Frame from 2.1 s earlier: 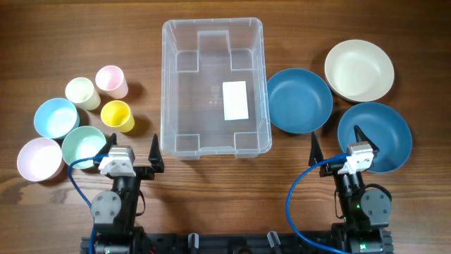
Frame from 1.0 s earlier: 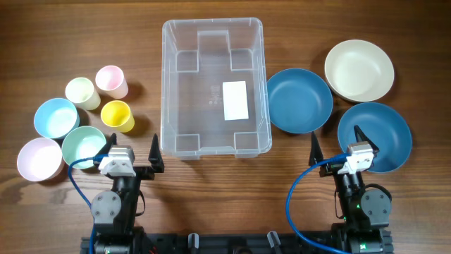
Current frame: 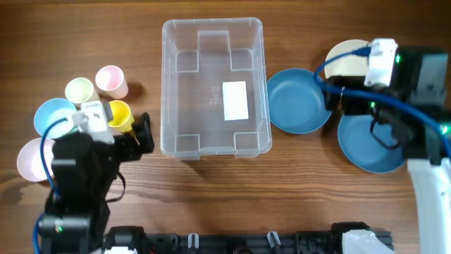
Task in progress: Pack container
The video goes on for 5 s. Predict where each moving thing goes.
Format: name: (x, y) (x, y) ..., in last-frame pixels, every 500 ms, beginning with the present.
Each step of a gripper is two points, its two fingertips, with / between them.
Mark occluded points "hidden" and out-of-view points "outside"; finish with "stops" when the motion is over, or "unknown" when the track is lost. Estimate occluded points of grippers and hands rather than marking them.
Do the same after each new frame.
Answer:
cream plate: (359, 71) (359, 71) (359, 71) (359, 71) (357, 68) (322, 65) (264, 64) (207, 62) (215, 72) (222, 80) (222, 80)
right gripper: (328, 107)/(331, 80) (390, 75)/(402, 53) (377, 76)/(387, 59) (377, 84)/(384, 76) (380, 81)/(384, 77) (347, 74)/(350, 70) (291, 65)/(293, 61) (235, 56)/(236, 52) (336, 67)/(344, 58) (409, 87)/(424, 84) (382, 139)/(397, 162)

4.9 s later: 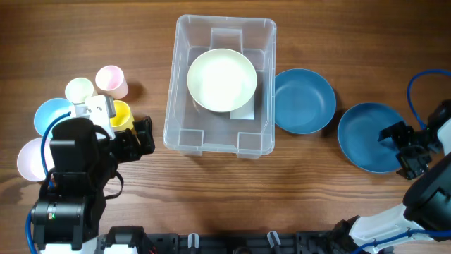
dark blue plate: (374, 137) (373, 121) (285, 84) (229, 68) (225, 77) stops
dark blue plate: (302, 101) (302, 101) (302, 101) (302, 101) (302, 101) (302, 100) (301, 99) (314, 54) (246, 37) (234, 58) (224, 75)
left gripper: (106, 118)/(149, 117) (106, 118)/(149, 117) (106, 118)/(149, 117) (106, 118)/(149, 117) (106, 118)/(149, 117) (106, 118)/(149, 117) (106, 118)/(149, 117) (106, 118)/(149, 117) (106, 118)/(149, 117) (113, 114)/(154, 115) (134, 117)/(167, 121)
right gripper: (381, 138)/(399, 166) (385, 143)/(388, 148) (314, 96)/(315, 94) (263, 66)/(263, 60) (294, 61)/(300, 64) (349, 71)/(360, 84) (324, 103)/(326, 108) (340, 64)/(342, 68) (283, 45)/(284, 40) (310, 45)/(314, 32) (338, 47)/(346, 28)

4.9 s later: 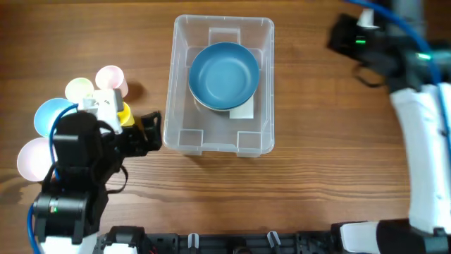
clear plastic container: (221, 85) (221, 85) (221, 91) (220, 100) stops
cream plate: (223, 80) (223, 80) (222, 85) (220, 93) (220, 95) (220, 95) (220, 95) (220, 95) hidden hidden (220, 95)
dark blue plate: (223, 78) (223, 78) (223, 83) (220, 91) stops
dark blue plate: (224, 75) (224, 75) (223, 81) (220, 89) stops
yellow cup: (118, 116) (118, 116) (118, 116) (118, 116) (118, 117) (119, 117) (119, 117) (129, 118) (177, 122) (225, 125) (205, 136)
left gripper: (118, 111)/(159, 113) (198, 141)/(200, 152) (195, 151)/(197, 156) (194, 155)/(197, 160) (188, 130)/(195, 134) (164, 125)/(171, 128) (140, 120)/(147, 122) (130, 117)/(137, 119) (179, 124)/(185, 127) (227, 131)/(233, 135) (207, 139)/(213, 143)
right gripper: (331, 44)/(338, 26) (367, 59)/(382, 37) (366, 60)/(382, 37) (366, 60)/(382, 38) (366, 61)/(382, 38) (366, 61)/(382, 38) (366, 61)/(381, 38) (366, 62)/(382, 38) (370, 62)/(385, 39) stops

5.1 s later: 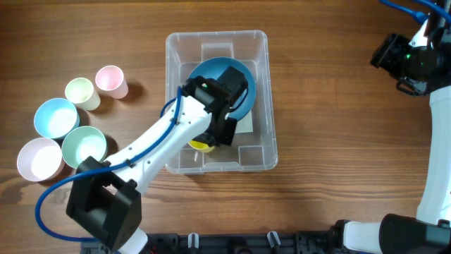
yellow cup: (202, 138) (191, 142) stops
pink cup: (112, 82) (112, 82) (112, 82) (112, 82) (115, 85) hidden (189, 135) (190, 139) stops
pale green cup: (82, 94) (82, 94) hidden (82, 94) (82, 94) hidden (82, 94) hidden (82, 94) (84, 94) (92, 89)
left gripper: (204, 140)/(209, 143) (195, 142)/(201, 145) (111, 82)/(130, 85) (106, 81)/(123, 76) (113, 85)/(118, 85) (150, 101)/(156, 103) (195, 139)/(201, 142) (120, 81)/(135, 85) (80, 94)/(97, 87) (83, 94)/(89, 93) (90, 87)/(96, 86)

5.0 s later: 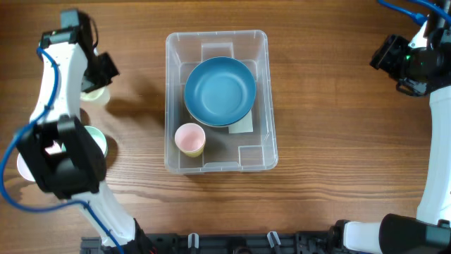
pale green cup: (92, 89) hidden (188, 131) (190, 137) stops
mint green bowl: (85, 147) (85, 147) (85, 147) (85, 147) (85, 147) (98, 135) (195, 119) (242, 134) (245, 143) stops
light blue bowl: hidden (56, 119) (56, 119) (56, 119) hidden (56, 119) (56, 119) (56, 119) (56, 119) (57, 118) (65, 110)
left gripper: (90, 87)/(96, 86) (188, 128)/(194, 131) (193, 136)/(199, 139) (151, 117)/(162, 121) (100, 139)/(108, 140) (100, 130)/(106, 131) (202, 126)/(207, 129) (244, 134)/(251, 138) (156, 114)/(169, 114) (49, 105)/(62, 99) (68, 103)/(76, 103)

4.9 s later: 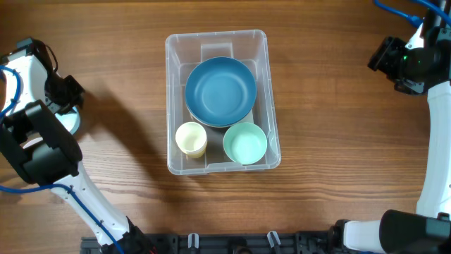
light blue bowl: (58, 118) (94, 81) (237, 114) (243, 131) (246, 141) stops
pale pink bowl: (40, 159) (39, 162) (39, 162) (39, 162) (39, 162) (43, 160) (49, 156) (53, 157) (56, 159) hidden (246, 140)
left gripper: (61, 109)/(70, 109) (95, 75)/(101, 75) (250, 126)/(255, 129) (210, 104)/(219, 107) (125, 112)/(136, 111) (38, 150)/(47, 145) (42, 154)/(52, 148) (48, 149)/(58, 142) (105, 141)/(111, 141) (185, 129)/(191, 132) (223, 141)/(230, 145)

